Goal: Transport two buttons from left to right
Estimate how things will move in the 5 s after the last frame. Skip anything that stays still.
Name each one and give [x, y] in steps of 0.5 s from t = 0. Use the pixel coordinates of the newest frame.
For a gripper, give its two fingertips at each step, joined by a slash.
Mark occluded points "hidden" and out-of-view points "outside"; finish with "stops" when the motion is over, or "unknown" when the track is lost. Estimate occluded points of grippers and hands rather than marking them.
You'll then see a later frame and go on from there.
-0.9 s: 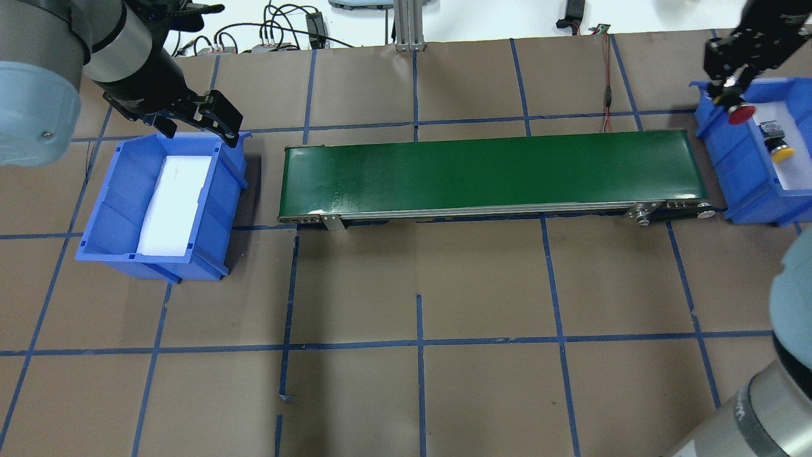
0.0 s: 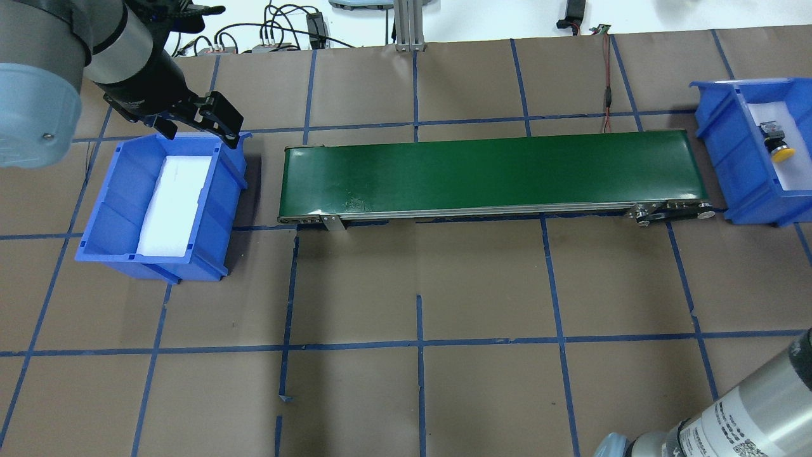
red push button: hidden [799, 128] [782, 126] hidden hidden hidden hidden hidden hidden hidden hidden
robot's right gripper: outside [791, 119]/outside [764, 113]/[785, 109] [758, 111]/[779, 107] [749, 110]/[796, 102] [777, 68]/outside [741, 20]/outside [675, 33]/[737, 1] [627, 137]/[685, 110] [616, 153]/[684, 144] [615, 151]/[683, 146]

